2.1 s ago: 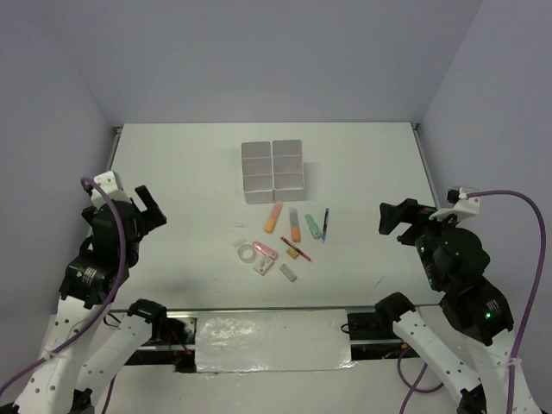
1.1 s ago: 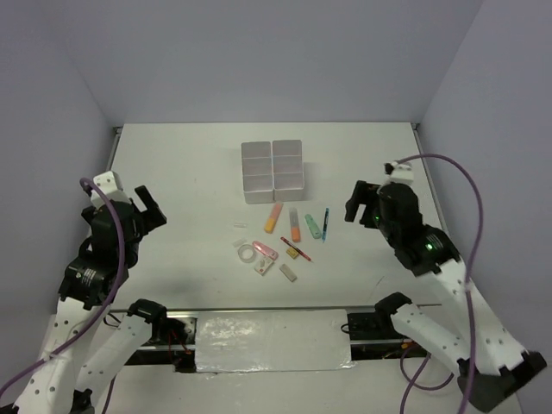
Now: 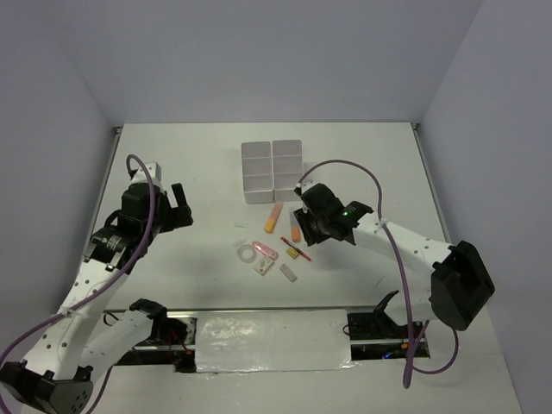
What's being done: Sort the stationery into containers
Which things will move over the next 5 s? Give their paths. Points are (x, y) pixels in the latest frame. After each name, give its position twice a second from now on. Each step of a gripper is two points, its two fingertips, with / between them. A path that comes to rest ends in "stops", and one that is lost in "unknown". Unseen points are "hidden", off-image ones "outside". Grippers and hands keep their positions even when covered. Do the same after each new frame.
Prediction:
clear pen cap: (241, 225) (241, 225) (241, 225) (241, 225) (241, 225) (241, 225) (241, 225) (241, 225) (242, 214) (235, 205) (221, 204)
robot's left gripper: (157, 215)/(189, 209) (155, 213)/(187, 208) (173, 218)/(203, 213) (207, 216)/(234, 204) (225, 231)/(239, 214) (233, 226)/(244, 212) (237, 230)/(244, 220) (239, 228)/(242, 223) (236, 222)/(239, 218) (242, 206)/(245, 203) (225, 202)/(229, 199)
robot's right gripper: (305, 238)/(317, 233) (305, 209)/(331, 204) (338, 210)/(362, 214) (327, 209)/(351, 211) (331, 212)/(354, 214) (327, 214)/(350, 215) (327, 213)/(349, 214) (326, 212)/(349, 212) (329, 216)/(352, 219) (334, 216)/(356, 221) (329, 209)/(347, 213)

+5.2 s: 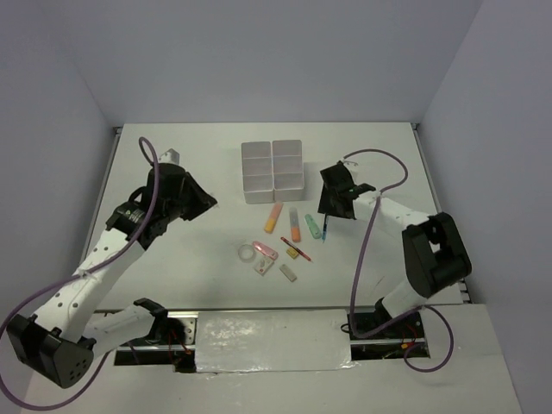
blue pen: (325, 225) (327, 226) (330, 229) (324, 217) (315, 204) (301, 192) (302, 194) (323, 213) (336, 223) stops
clear pen cap: (216, 204) (211, 204) (211, 205) (243, 192) (269, 193) (279, 211) (265, 214) (232, 199) (211, 197) (208, 212) (205, 218)
robot's left gripper: (211, 203)/(215, 200) (203, 206)/(208, 204) (207, 207)/(211, 205) (238, 185)/(241, 184) (270, 192)/(273, 195) (281, 211)/(282, 217) (275, 182)/(277, 189) (233, 168)/(238, 170) (211, 210)/(216, 212) (204, 219)/(209, 221) (202, 220)/(206, 222)
robot's right gripper: (325, 209)/(340, 212) (326, 218)/(332, 219) (335, 221)/(335, 221) (330, 208)/(330, 208) (322, 199)/(322, 199) (306, 185)/(306, 185) (307, 178)/(307, 178) (320, 179)/(320, 179) (339, 215)/(339, 215) (337, 215)/(349, 216) (339, 218)/(349, 219)

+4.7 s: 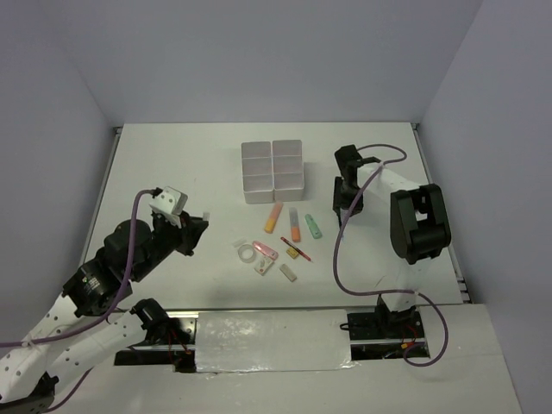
blue pen: (340, 221) (341, 221) (342, 221) (341, 216) (340, 210) (341, 205) (343, 199) (345, 194) (347, 188) (349, 182) (349, 181)
robot's right gripper: (339, 214)/(351, 215) (339, 218)/(347, 219) (344, 218)/(344, 218) (346, 212)/(346, 212) (350, 204)/(346, 219) (352, 191)/(348, 212) (327, 140)/(351, 139) (345, 173)/(360, 153) (338, 187)/(349, 170) (344, 195)/(355, 180) (353, 185)/(353, 185)

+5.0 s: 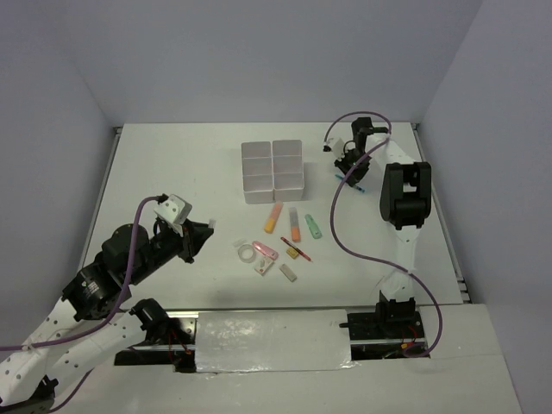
blue pen: (349, 183) (348, 145) (324, 165) (293, 201) (263, 237) (255, 241) (250, 240) (249, 236) stops
clear pen cap: (211, 226) (208, 214) (216, 204) (228, 195) (239, 185) (239, 187) (239, 189) (239, 191) (241, 194) (241, 195) (244, 198)
robot's left gripper: (210, 226)/(214, 229) (207, 218)/(212, 221) (229, 191)/(233, 194) (246, 189)/(248, 191) (240, 187)/(242, 187) (243, 193)/(244, 192) (239, 192)/(241, 192) (240, 194)/(242, 194) (240, 196)/(242, 196) stops
robot's right gripper: (352, 185)/(352, 185) (350, 144)/(350, 144) (307, 193)/(307, 193) (278, 242)/(278, 242) (260, 243)/(260, 243) (250, 243)/(250, 243) (250, 243)/(250, 243) (249, 239)/(249, 239) stops

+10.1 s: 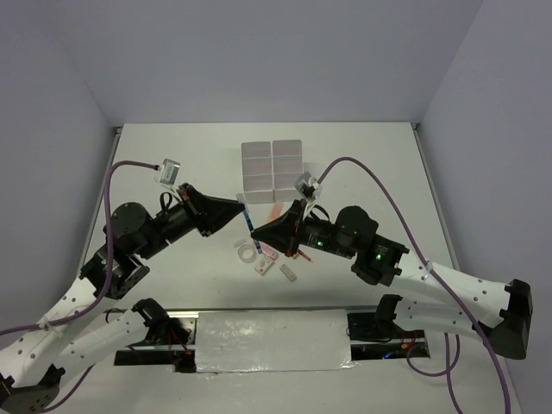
blue pen: (252, 229) (252, 226) (250, 222) (247, 216) (240, 214) (238, 215) (239, 209) (257, 177) (274, 146) (278, 133) (281, 130)
clear pen cap: (242, 203) (244, 201) (242, 197) (238, 191) (234, 188) (232, 193) (233, 189) (252, 161) (269, 133) (275, 121) (279, 117)
robot's left gripper: (242, 204)/(245, 205) (244, 202)/(246, 203) (242, 198)/(244, 200) (239, 194)/(240, 195) (236, 192)/(237, 193) (232, 194)/(234, 195) (229, 204)/(239, 209) (198, 210)/(221, 219) (192, 230)/(217, 243) (193, 229)/(217, 245) (196, 231)/(219, 248)
robot's right gripper: (252, 230)/(252, 230) (253, 227)/(253, 227) (250, 222)/(250, 222) (247, 218)/(247, 218) (242, 216)/(242, 216) (238, 220)/(238, 220) (239, 214)/(239, 214) (255, 185)/(255, 185) (278, 154)/(278, 154) (277, 129)/(277, 129) (283, 130)/(283, 130)

